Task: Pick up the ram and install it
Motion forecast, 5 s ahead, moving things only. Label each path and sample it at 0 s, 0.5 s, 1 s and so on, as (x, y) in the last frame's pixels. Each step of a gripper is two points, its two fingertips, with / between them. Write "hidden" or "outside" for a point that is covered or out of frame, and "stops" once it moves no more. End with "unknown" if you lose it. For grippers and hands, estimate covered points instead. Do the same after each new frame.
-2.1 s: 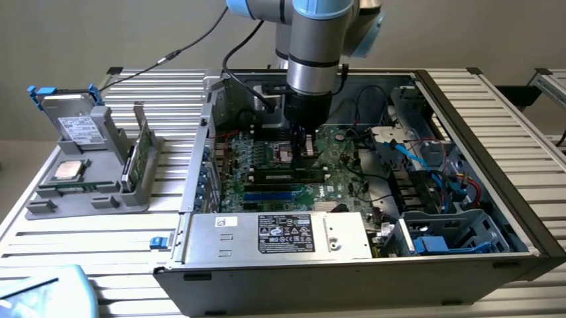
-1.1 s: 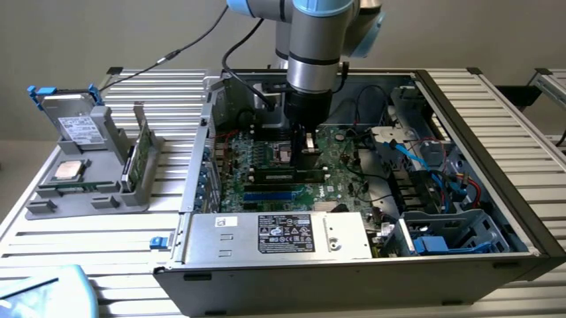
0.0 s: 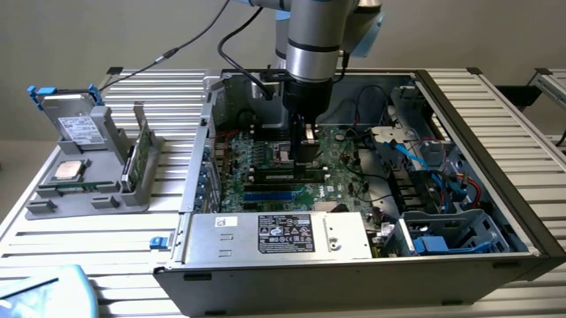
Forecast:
gripper: (294, 159)/(298, 171) (295, 161)/(297, 170) (296, 164)/(296, 167) (297, 165)/(297, 165) (304, 165)/(304, 165) (308, 165)/(308, 165) (308, 165)/(308, 165) (308, 166)/(308, 166) stops

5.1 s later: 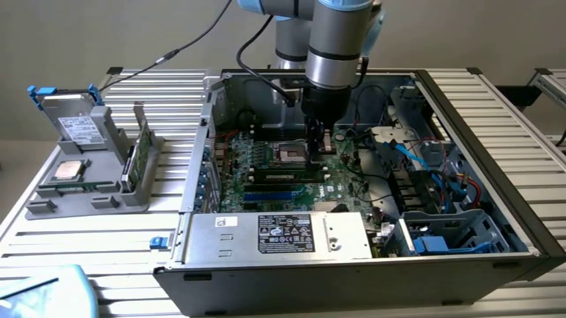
gripper: (312, 169)/(312, 169) (311, 169)/(311, 169) (309, 169)/(309, 169) (309, 169)/(309, 169) (309, 170)/(309, 170) (309, 170)/(309, 170) (308, 170)/(308, 170) (309, 166)/(309, 166) (307, 164)/(307, 164) (299, 164)/(299, 164) (290, 164)/(290, 164)

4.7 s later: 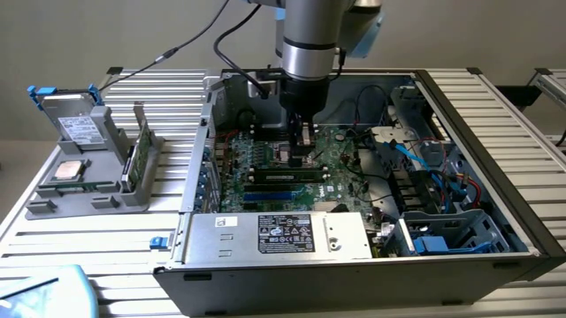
gripper: (295, 164)/(295, 164) (288, 164)/(288, 164) (285, 165)/(285, 165) (284, 166)/(284, 166) (284, 169)/(284, 169) (284, 171)/(284, 171) (284, 170)/(284, 170) (285, 165)/(285, 165) (289, 162)/(289, 162) (294, 161)/(294, 161) (299, 162)/(299, 162)

